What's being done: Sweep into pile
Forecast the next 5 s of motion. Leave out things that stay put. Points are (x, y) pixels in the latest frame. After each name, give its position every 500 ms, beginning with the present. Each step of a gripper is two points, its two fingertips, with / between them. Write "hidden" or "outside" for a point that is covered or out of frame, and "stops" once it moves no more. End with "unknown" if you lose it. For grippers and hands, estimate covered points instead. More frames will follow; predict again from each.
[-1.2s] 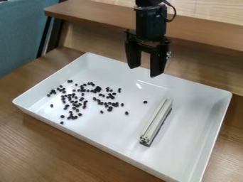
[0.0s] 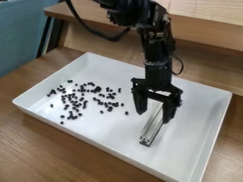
silver aluminum bar: (156, 121) (156, 121) (157, 121) (158, 121) (153, 121) (151, 115) (147, 109) (134, 104) (117, 101) (107, 99) (100, 96)
black beans: (85, 100) (85, 100) (85, 100) (85, 100) (85, 100) (85, 100) (85, 100) (85, 99) (82, 98) (78, 98) (75, 97)
black robot gripper: (141, 114)/(166, 123) (143, 118)/(169, 127) (148, 122)/(171, 132) (152, 124)/(167, 131) (147, 123)/(159, 131) (144, 117)/(155, 125) (142, 111)/(153, 118) (129, 107)/(140, 113) (112, 104)/(123, 110) (101, 102)/(113, 107) (95, 98)/(106, 104)

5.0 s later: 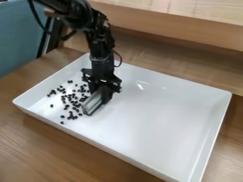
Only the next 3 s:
silver aluminum bar: (100, 96) (92, 96) (84, 97) (81, 94) (78, 93) stops
black beans: (75, 97) (72, 98) (68, 98) (66, 98) (65, 98) stops
black robot gripper: (95, 98)/(106, 104) (87, 98)/(98, 104) (79, 98)/(90, 104) (76, 95)/(86, 102) (72, 93)/(84, 101) (67, 93)/(86, 101) (62, 92)/(82, 97)

